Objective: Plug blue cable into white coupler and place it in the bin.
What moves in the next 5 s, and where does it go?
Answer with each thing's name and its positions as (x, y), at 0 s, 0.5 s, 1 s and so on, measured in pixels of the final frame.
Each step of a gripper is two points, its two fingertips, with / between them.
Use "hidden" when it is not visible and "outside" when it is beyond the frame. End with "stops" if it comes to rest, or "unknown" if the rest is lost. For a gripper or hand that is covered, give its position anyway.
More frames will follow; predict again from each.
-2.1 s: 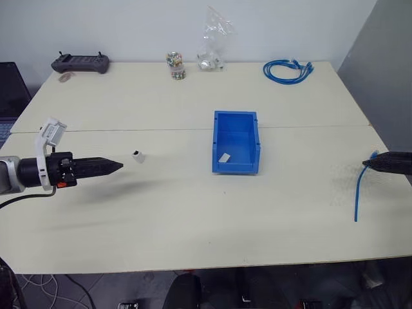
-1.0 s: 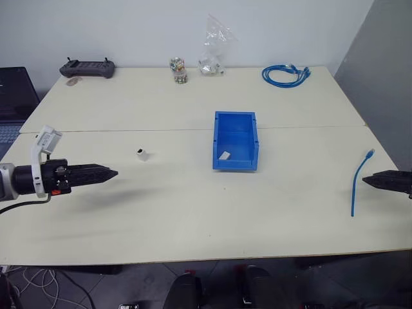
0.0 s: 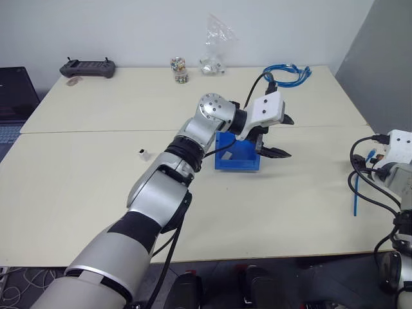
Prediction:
short blue network cable: (358, 181) (354, 178) (353, 178) (350, 178) (274, 187) (237, 192) (236, 194) (235, 194) (232, 194) (228, 168) (224, 142)
white coupler: (144, 154) (140, 156) (140, 156) (136, 158) (137, 158) (144, 156) (143, 157) (140, 158) stops
left gripper: (294, 124)/(292, 156) (297, 116)/(299, 147) (294, 118)/(295, 149) (262, 133)/(263, 161) (174, 205)/(192, 230) (126, 242)/(156, 252) (136, 222)/(162, 236) (192, 182)/(198, 204) (198, 196)/(198, 211) (196, 183)/(196, 192) (194, 170)/(195, 173)
right gripper: (353, 156)/(358, 168) (346, 153)/(364, 158) (352, 156)/(357, 158) (333, 159)/(336, 163) (256, 185)/(256, 188) (218, 192)/(218, 200) (234, 194)/(232, 214) (288, 204)/(277, 226) (323, 216)/(305, 233) (275, 193)/(265, 205) (228, 171)/(226, 177)

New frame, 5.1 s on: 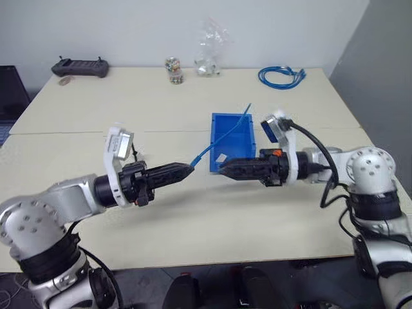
short blue network cable: (223, 136) (212, 136) (212, 133) (214, 134) (214, 135) (217, 138) (252, 138) (306, 133) (337, 124) (335, 118) (332, 120)
white coupler: (138, 157) (145, 154) (145, 154) (145, 154) (145, 154) (145, 154) (146, 154) (150, 152) (154, 151) hidden hidden
left gripper: (194, 167)/(194, 169) (190, 171)/(191, 173) (189, 167)/(190, 170) (194, 168)/(195, 171) (199, 169)/(200, 172) (200, 171)/(201, 173) (192, 177)/(200, 186) (166, 177)/(189, 185) (146, 166)/(176, 159) (157, 160)/(174, 151) (154, 160)/(165, 155)
right gripper: (219, 167)/(218, 171) (191, 174)/(191, 179) (187, 167)/(187, 169) (186, 163)/(186, 168) (183, 160)/(183, 166) (183, 162)/(183, 164) (214, 159)/(214, 162) (257, 157)/(257, 159) (276, 153)/(275, 155) (275, 148)/(275, 150) (273, 149)/(273, 151)

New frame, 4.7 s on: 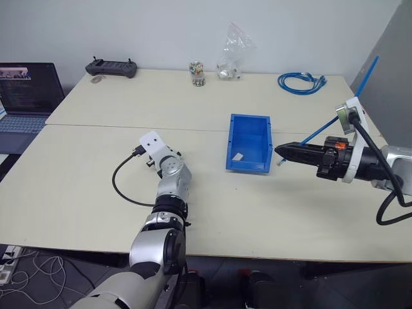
short blue network cable: (334, 118) (331, 120) (315, 123) (272, 141) (252, 147) (238, 146) (240, 144) (239, 144) (239, 145) (221, 145) (225, 149)
white coupler: hidden hidden (200, 194) (220, 192) (221, 195) (220, 196) (219, 196) (219, 196) (219, 196) (216, 198) (215, 201)
left gripper: (160, 158)/(171, 152) (151, 162)/(162, 157) (209, 194)/(212, 201) (230, 191)/(230, 200) (230, 194)/(231, 203) (230, 196)/(230, 205) (229, 196)/(229, 205) (229, 196)/(229, 205) (229, 196)/(229, 205) (227, 196)/(227, 206) (226, 199)/(226, 209)
right gripper: (274, 149)/(274, 151) (272, 149)/(272, 151) (262, 153)/(261, 156) (234, 180)/(233, 185) (220, 184)/(219, 190) (208, 186)/(207, 192) (210, 183)/(209, 190) (210, 185)/(209, 192) (209, 186)/(208, 192) (206, 191)/(207, 196) (204, 194)/(205, 199)

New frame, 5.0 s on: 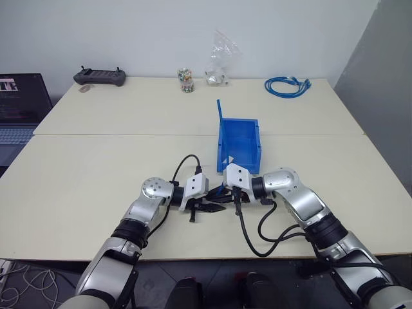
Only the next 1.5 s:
short blue network cable: (225, 149) (242, 156) (268, 101) (257, 105)
white coupler: (215, 201) (222, 206) (226, 146) (229, 146)
left gripper: (226, 199)/(226, 209) (217, 197)/(221, 216) (196, 158)/(216, 175) (191, 152)/(217, 163)
right gripper: (204, 194)/(205, 199) (216, 195)/(216, 201) (224, 130)/(224, 134) (229, 120)/(230, 123)

